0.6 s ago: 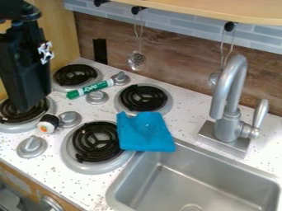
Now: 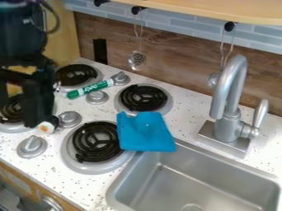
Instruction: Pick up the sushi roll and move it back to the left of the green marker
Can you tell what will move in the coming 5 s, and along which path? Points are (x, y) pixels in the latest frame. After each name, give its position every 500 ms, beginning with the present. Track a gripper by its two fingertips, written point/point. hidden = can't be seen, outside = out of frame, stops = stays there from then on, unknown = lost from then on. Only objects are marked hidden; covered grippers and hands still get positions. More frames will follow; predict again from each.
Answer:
toy sushi roll: (48, 124) (48, 124) (48, 124) (48, 124) (48, 124) (48, 124) (48, 124) (48, 124) (47, 123) (49, 123) (45, 115)
black robot gripper: (34, 126)/(2, 105) (49, 118)/(21, 100) (64, 111)/(40, 96) (65, 108)/(42, 96) (66, 106)/(44, 96) (58, 109)/(36, 100) (51, 117)/(28, 106) (52, 126)/(29, 113) (51, 130)/(30, 121) (54, 130)/(37, 125) (50, 123)/(35, 118)

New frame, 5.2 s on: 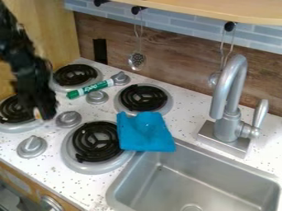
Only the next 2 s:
toy sushi roll: (43, 111) (43, 96) (46, 100) (47, 97) (48, 95)
black robot gripper: (48, 119)/(33, 115) (48, 104)/(33, 100) (51, 106)/(36, 102) (51, 104)/(36, 100) (52, 101)/(37, 97)

